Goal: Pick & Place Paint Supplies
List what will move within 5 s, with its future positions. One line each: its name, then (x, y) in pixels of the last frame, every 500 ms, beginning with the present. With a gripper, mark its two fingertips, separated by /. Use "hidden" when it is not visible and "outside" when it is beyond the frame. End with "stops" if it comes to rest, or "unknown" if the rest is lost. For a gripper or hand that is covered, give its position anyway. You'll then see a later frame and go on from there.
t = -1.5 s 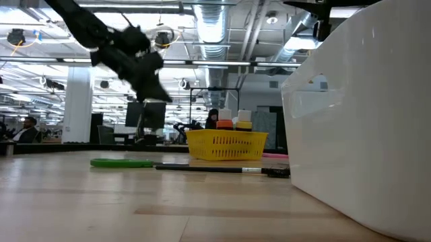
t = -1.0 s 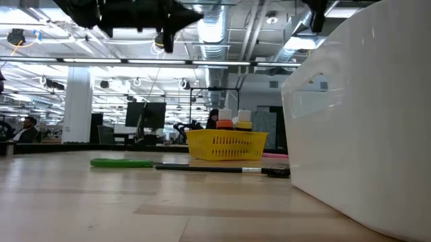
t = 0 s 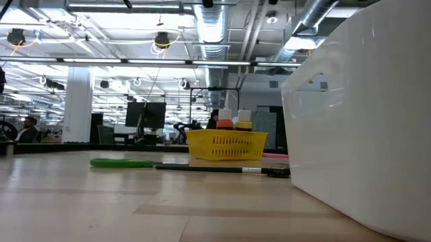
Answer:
robot's left gripper: outside outside outside outside (245, 5)/outside (243, 6)/outside (243, 5)/outside (243, 5)/outside (243, 5)/outside (243, 4)/outside outside
robot's right gripper: outside outside outside outside outside (323, 49)/(324, 51) (365, 74)/(365, 76) (384, 133)/(384, 134) (375, 134)/(378, 136) (375, 128)/(379, 132) (349, 97)/(352, 103)

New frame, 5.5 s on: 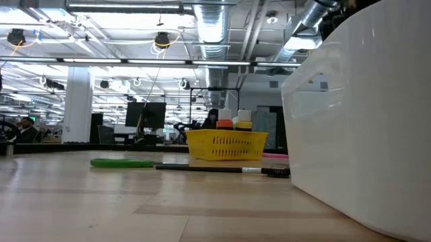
black paintbrush: (223, 170) (223, 170) (223, 170) (223, 170) (223, 170) (223, 170) (223, 170) (223, 170) (215, 168) (206, 100) (211, 46)
green-handled scissors: (135, 163) (135, 163) (135, 163) (135, 163) (135, 163) (135, 163) (135, 163) (135, 163) (145, 162) stops
robot's left gripper: outside outside (248, 14)/(247, 8) (253, 74)/(251, 71) (262, 129)/(257, 129) (270, 144)/(265, 145) (258, 160)/(251, 161) (259, 181)/(254, 183) (246, 179)/(245, 179) (225, 112)/(224, 112) (230, 42)/(230, 41)
robot's right gripper: (321, 67)/(323, 75) (284, 4)/(283, 13) outside outside outside outside outside outside outside outside outside

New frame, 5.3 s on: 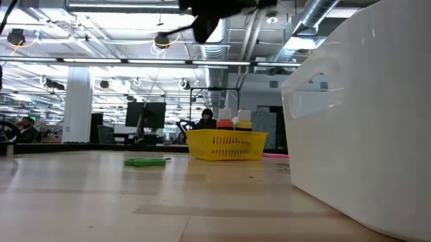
robot's left gripper: (253, 10)/(253, 10) outside outside outside outside outside outside outside outside (121, 6)/(120, 4) (90, 57)/(89, 55)
robot's right gripper: outside outside outside outside outside outside outside outside (365, 21)/(364, 22) (370, 66)/(370, 67) (383, 100)/(383, 100)

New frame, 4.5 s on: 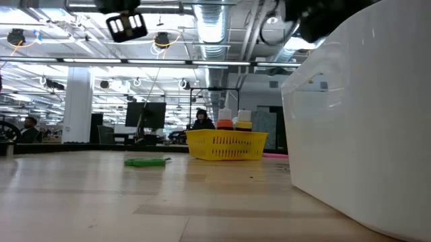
robot's left gripper: (121, 6)/(120, 4) (90, 57)/(89, 55) (85, 50)/(85, 49) (126, 42)/(125, 40) (149, 49)/(149, 48) (152, 119)/(152, 119) (154, 127)/(155, 126) (176, 121)/(176, 121) (177, 91)/(177, 91) (169, 146)/(171, 145) (156, 155)/(166, 155)
robot's right gripper: (370, 66)/(370, 67) (383, 100)/(383, 100) (374, 101)/(374, 105) (321, 53)/(323, 60) (324, 4)/(325, 14) outside/(331, 7) stops

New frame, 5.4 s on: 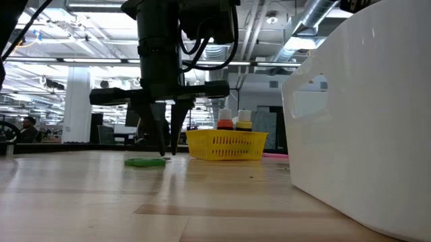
robot's left gripper: (164, 155)/(172, 155) (165, 156)/(172, 155) (163, 163)/(170, 163) (157, 173)/(164, 173) (154, 166)/(154, 166) (159, 93)/(159, 93) outside outside outside outside outside
robot's right gripper: outside/(330, 6) outside/(330, 6) outside/(330, 6) outside/(331, 6) outside/(333, 4) outside/(332, 3) outside outside outside outside outside

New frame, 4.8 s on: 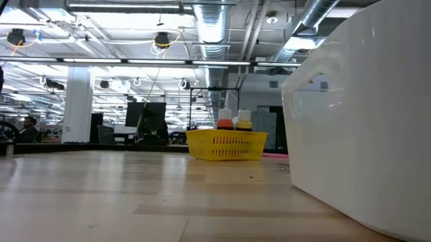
robot's left gripper: outside outside outside outside outside outside outside (100, 7)/outside (120, 3)/outside (122, 6)/outside (122, 6)/outside
robot's right gripper: outside outside outside outside outside outside outside (342, 23)/(342, 23) (393, 21)/(393, 21) (418, 87)/(418, 87) (415, 101)/(414, 101)

